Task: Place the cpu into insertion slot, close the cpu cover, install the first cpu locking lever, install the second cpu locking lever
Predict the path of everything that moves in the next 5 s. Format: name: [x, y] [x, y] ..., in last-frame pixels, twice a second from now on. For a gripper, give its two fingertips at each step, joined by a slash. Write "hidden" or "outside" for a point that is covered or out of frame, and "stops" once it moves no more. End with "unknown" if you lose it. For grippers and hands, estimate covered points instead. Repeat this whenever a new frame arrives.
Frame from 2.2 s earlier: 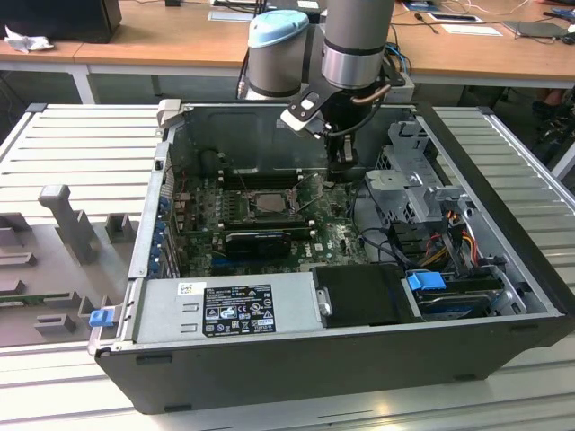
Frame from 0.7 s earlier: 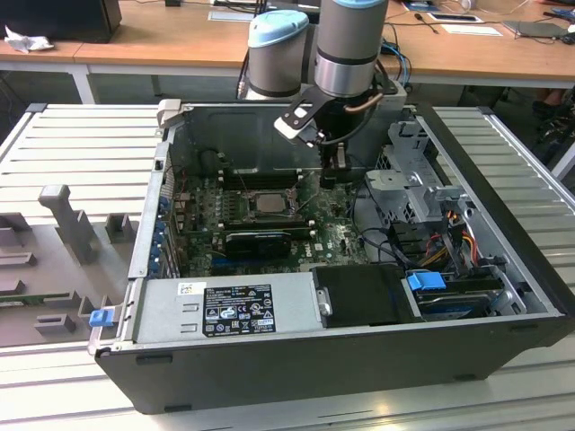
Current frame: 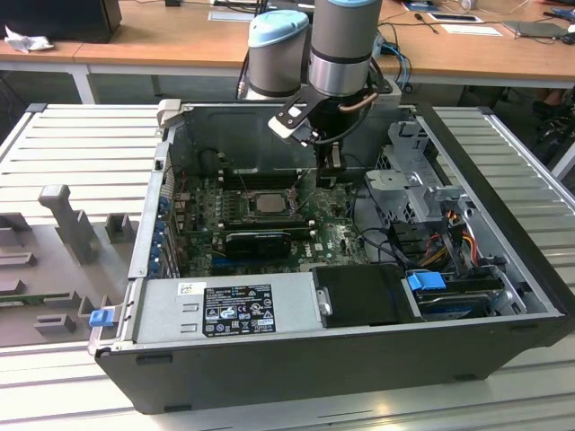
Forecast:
metal CPU socket cover: [304, 190] [295, 190] [285, 195] [272, 204] stops
gripper: [326, 196]/[326, 196] [310, 197]/[310, 197] [296, 200]/[296, 199] [291, 205]/[291, 205] [286, 207]/[286, 206] [278, 207]/[278, 207] [275, 207]/[275, 207] [275, 206]/[275, 206] [275, 204]/[275, 204] [275, 202]/[275, 202] [275, 199]/[275, 199]

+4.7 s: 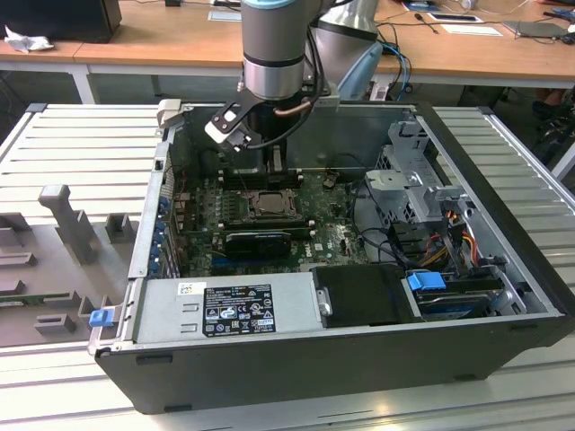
gripper: [275, 201]/[275, 201] [275, 198]/[275, 198] [275, 195]/[275, 195] [275, 189]/[275, 188] stops

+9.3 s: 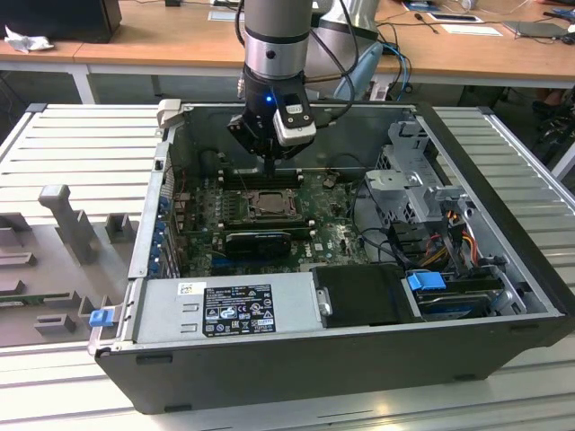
gripper: [270, 186]/[270, 186] [270, 186]/[269, 186] [266, 187]/[266, 187] [263, 187]/[262, 187] [260, 187]/[260, 188] [255, 188]/[254, 188] [250, 189]/[250, 189] [242, 190]/[241, 190] [239, 190]/[238, 190] [236, 190]/[235, 190] [231, 189]/[230, 189]

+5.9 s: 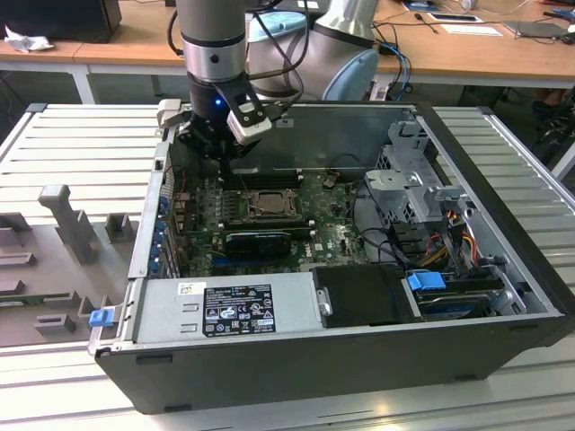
thin metal CPU locking lever: [242, 180] [243, 179] [244, 179] [244, 179] [245, 178] [245, 178] [246, 178] [247, 178] [249, 178] [251, 178] [260, 181]
gripper: [224, 188]/[224, 188] [225, 183]/[225, 183] [231, 182]/[231, 182] [233, 182]/[233, 182] [235, 182]/[234, 182] [236, 182]/[236, 182] [238, 182]/[237, 182] [240, 182]/[239, 182] [242, 182]/[242, 182] [245, 181]/[244, 181] [248, 181]/[247, 181]

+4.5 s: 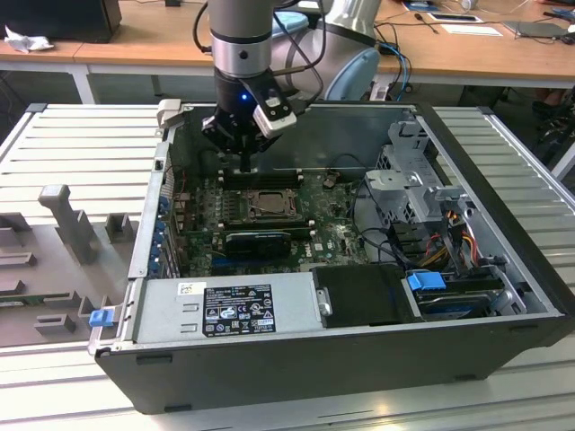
thin metal CPU locking lever: [251, 178] [260, 181] [266, 183] stops
gripper: [245, 181]/[244, 181] [248, 181]/[247, 181] [252, 181]/[252, 181] [253, 183]/[252, 183] [256, 183]/[255, 183] [259, 187]/[259, 187] [261, 189]/[261, 189] [266, 189]/[265, 189] [269, 190]/[269, 190] stops

